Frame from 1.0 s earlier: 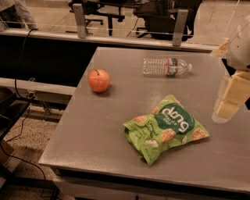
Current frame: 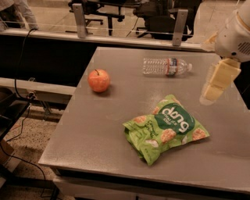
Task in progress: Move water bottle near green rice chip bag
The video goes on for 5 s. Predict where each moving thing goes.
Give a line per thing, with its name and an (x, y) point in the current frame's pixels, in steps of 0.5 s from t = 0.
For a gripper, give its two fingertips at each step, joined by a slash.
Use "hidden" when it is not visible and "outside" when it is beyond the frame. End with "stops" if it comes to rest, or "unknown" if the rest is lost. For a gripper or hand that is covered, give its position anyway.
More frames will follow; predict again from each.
clear plastic water bottle: (167, 67) (167, 67) (167, 67) (167, 67) (167, 67) (167, 67) (166, 68) (168, 68) (173, 69) (179, 71) (180, 78)
robot gripper: (206, 102)/(199, 49) (196, 92)/(192, 47) (189, 83)/(185, 45) (183, 81)/(179, 48) (176, 80)/(174, 51) (171, 81)/(170, 54) (169, 79)/(169, 59) (171, 77)/(171, 64) (177, 77)/(177, 64) (184, 79)/(182, 66) (185, 86)/(183, 73)

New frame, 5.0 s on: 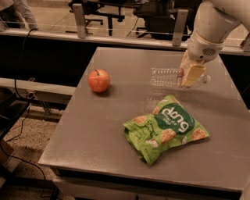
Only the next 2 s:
clear plastic water bottle: (180, 78) (178, 85) (176, 89) (172, 89) (164, 84)
robot gripper: (185, 86)/(183, 73) (182, 94)/(181, 80) (181, 98)/(179, 84) (181, 102)/(177, 82) (185, 106)/(172, 70)

